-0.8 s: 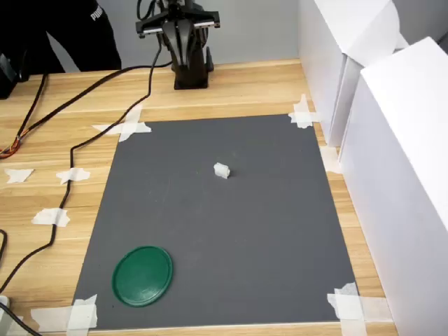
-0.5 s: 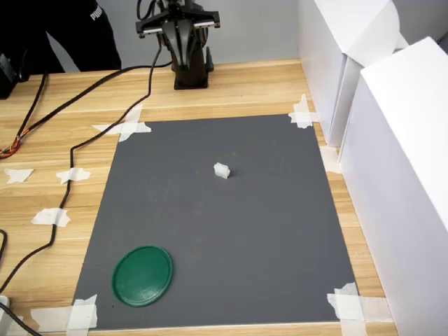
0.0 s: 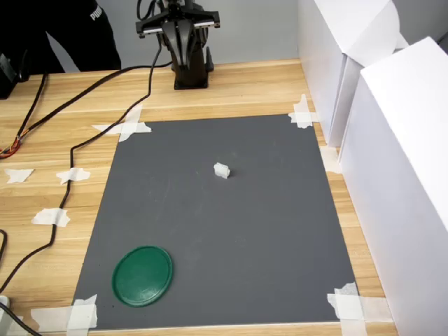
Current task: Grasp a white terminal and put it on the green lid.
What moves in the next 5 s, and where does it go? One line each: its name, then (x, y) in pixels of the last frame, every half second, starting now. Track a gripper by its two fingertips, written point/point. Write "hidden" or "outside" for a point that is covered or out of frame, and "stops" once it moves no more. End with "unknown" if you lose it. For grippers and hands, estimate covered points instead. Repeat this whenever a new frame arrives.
gripper: (185, 70)/(185, 70) (185, 71)/(185, 71) (187, 87)/(187, 87) (189, 80)/(189, 80) (201, 83)/(192, 89) (210, 95)/(184, 119) (208, 99)/(180, 126) (226, 107)/(203, 137) (226, 133)/(205, 162) (226, 142)/(208, 170) (228, 154)/(211, 183)

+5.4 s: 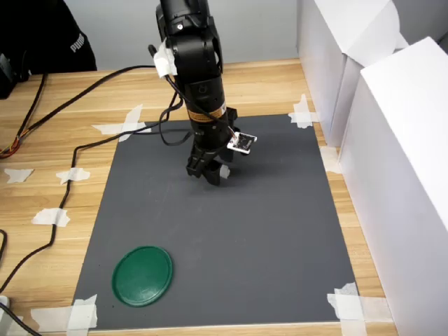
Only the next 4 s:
white terminal: (222, 171) (223, 171) (201, 183) (180, 196) (158, 219) hidden hidden hidden (138, 268)
gripper: (227, 159)/(213, 183) (222, 169)/(218, 175) (222, 161)/(219, 166) (192, 177)/(187, 182) (162, 214)/(155, 219) (140, 243)/(133, 247) (135, 258)/(128, 263) (146, 256)/(127, 269) (148, 235)/(108, 258)

